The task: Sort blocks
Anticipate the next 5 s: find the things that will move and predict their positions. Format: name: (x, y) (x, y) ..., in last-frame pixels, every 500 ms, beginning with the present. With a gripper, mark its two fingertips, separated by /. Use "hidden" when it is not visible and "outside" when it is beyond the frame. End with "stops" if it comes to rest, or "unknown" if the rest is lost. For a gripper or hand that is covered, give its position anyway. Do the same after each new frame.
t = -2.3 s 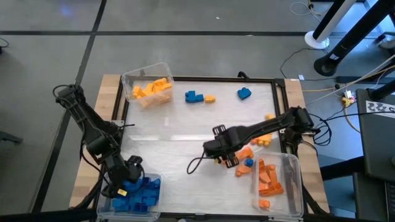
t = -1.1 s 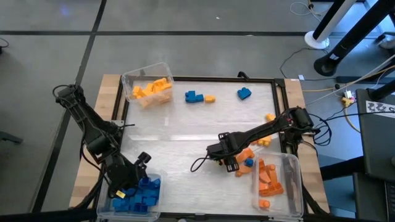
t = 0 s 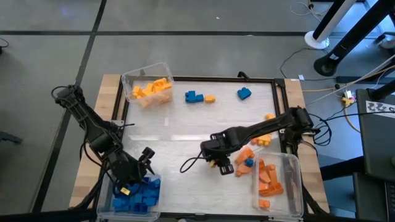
robot's left gripper: (154, 175)/(148, 183) (156, 173)/(149, 182) (158, 177)/(151, 185) (159, 178)/(152, 186) (169, 171)/(163, 180) (192, 168)/(187, 177) (219, 160)/(216, 168) (230, 146)/(228, 154) (229, 144)/(227, 151) (227, 142)/(225, 149) (226, 133)/(225, 140)
robot's right gripper: (218, 163)/(216, 156) (238, 170)/(235, 162) (259, 193)/(257, 183) (274, 202)/(275, 198) (270, 199)/(271, 196) (268, 198)/(269, 194) (267, 201)/(269, 191) (263, 199)/(265, 189) stops

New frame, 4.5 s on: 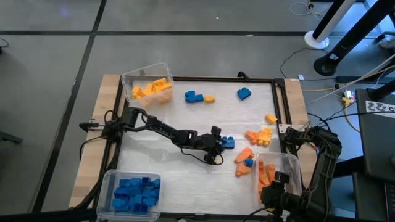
large blue block: (228, 143) (228, 139) (228, 139) (227, 139) (225, 142) (191, 159) (139, 183) (128, 190) (128, 188) stops
robot's left gripper: (227, 142)/(225, 149) (226, 133)/(225, 140) (226, 132)/(225, 138) (226, 133)/(226, 134) (229, 134)/(229, 134) (196, 148)/(195, 148) (141, 178)/(141, 178) (132, 179)/(131, 181) (134, 177)/(131, 182) (136, 176)/(132, 181) (136, 175)/(133, 180)
robot's right gripper: (262, 198)/(264, 188) (262, 198)/(264, 188) (262, 198)/(264, 188) (262, 198)/(264, 188) (260, 197)/(262, 187) (259, 196)/(261, 186) (255, 194)/(257, 184) (246, 184)/(249, 174) (235, 165)/(237, 156) (233, 155)/(234, 146) (238, 161)/(239, 152)

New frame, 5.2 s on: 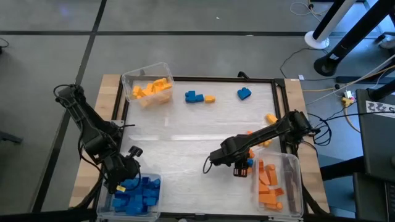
small blue block: (249, 163) hidden hidden hidden hidden (184, 165) (158, 176) (152, 181) (153, 183) stops
robot's left gripper: (136, 174)/(133, 178) (138, 174)/(134, 179) (138, 174)/(134, 179) (138, 174)/(134, 179) (136, 173)/(133, 178) (137, 165)/(134, 170) (142, 153)/(140, 159) (147, 144)/(146, 150) (149, 141)/(148, 146) stops
robot's right gripper: (245, 163)/(245, 155) (249, 167)/(250, 159) (251, 167)/(252, 159) (251, 166)/(251, 161) (239, 166)/(239, 161) (184, 169)/(183, 162) (159, 181)/(157, 174) (153, 186)/(151, 179) (152, 190)/(149, 181) (154, 192)/(148, 180) (161, 192)/(154, 181)

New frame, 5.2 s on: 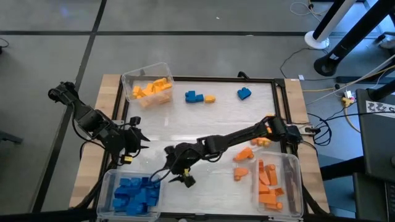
orange single-stud block: (240, 173) hidden hidden hidden hidden hidden hidden hidden hidden hidden (220, 199)
robot's left gripper: (150, 141)/(149, 147) (153, 144)/(151, 149) (157, 148)/(156, 153) (157, 148)/(156, 153) (157, 148)/(156, 153) (157, 148)/(156, 153) (157, 148)/(156, 153) (157, 148)/(156, 153) (162, 147)/(160, 152) (165, 141)/(164, 147) (165, 141)/(164, 146)
robot's right gripper: (167, 183)/(161, 172) (208, 182)/(205, 170) (237, 182)/(237, 170) (243, 181)/(242, 169) (244, 176)/(243, 164) (243, 179)/(241, 168) (242, 177)/(240, 168) (233, 175)/(231, 167) (229, 178)/(228, 169) (234, 191)/(233, 186) (232, 191)/(232, 190)

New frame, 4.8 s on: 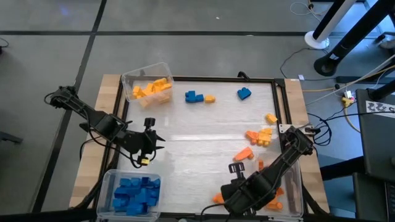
robot's right gripper: (233, 188)/(233, 187) (221, 205)/(220, 202) (219, 212)/(220, 202) (236, 201)/(237, 192) (242, 185)/(243, 176) (229, 201)/(229, 193) (228, 203)/(229, 196) (226, 205)/(227, 197) (226, 209)/(226, 201) (225, 212)/(226, 205) (222, 210)/(223, 203)

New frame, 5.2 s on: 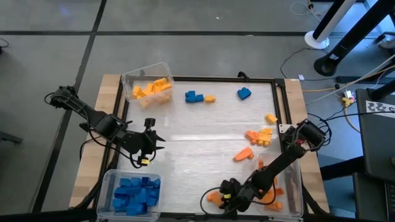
orange block: (267, 197) (267, 197) (276, 198) (275, 198) (269, 202) stops
orange single-stud block: (215, 198) (213, 197) (212, 195) (212, 193) (210, 188) (209, 183) (221, 179) (246, 187) (265, 193) stops
robot's left gripper: (166, 141)/(165, 147) (165, 141)/(165, 147) (165, 141)/(165, 147) (166, 141)/(165, 147) (166, 141)/(165, 147) (166, 141)/(165, 147) (172, 145)/(171, 150) (199, 151)/(199, 156) (224, 151)/(224, 156) (235, 151)/(235, 156) (234, 153)/(235, 159)
robot's right gripper: (219, 208)/(221, 201) (217, 204)/(219, 197) (216, 203)/(218, 198) (215, 201)/(216, 198) (211, 197)/(211, 196) (209, 194)/(209, 193) (222, 189)/(222, 188) (250, 196)/(250, 194) (276, 207)/(275, 205) (287, 197)/(287, 196) (286, 194)/(286, 192)

